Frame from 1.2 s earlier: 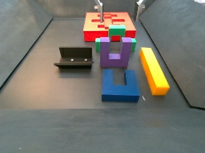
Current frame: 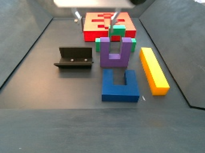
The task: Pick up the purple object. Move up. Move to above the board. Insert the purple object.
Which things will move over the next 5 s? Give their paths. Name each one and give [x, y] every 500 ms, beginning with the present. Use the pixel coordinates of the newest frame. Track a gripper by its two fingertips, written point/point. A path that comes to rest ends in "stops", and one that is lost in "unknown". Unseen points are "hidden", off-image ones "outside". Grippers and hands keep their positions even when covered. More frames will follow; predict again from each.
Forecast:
gripper: [81, 32]/[108, 32] [86, 35]/[111, 36] [89, 40]/[114, 40] [89, 45]/[113, 45] [90, 48]/[114, 48] [97, 49]/[108, 49] [100, 50]/[111, 50] [100, 50]/[110, 50] [98, 49]/[109, 49] [98, 32]/[110, 32] outside

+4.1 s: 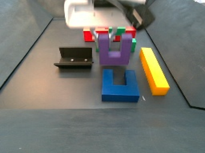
purple U-shaped block: [115, 49] hidden hidden hidden hidden hidden hidden hidden [105, 3] [106, 7] [109, 7]
gripper: [97, 46]/[109, 46] [98, 19]/[111, 19] outside outside outside outside outside outside outside [94, 1]/[102, 1] [98, 2]/[105, 2]

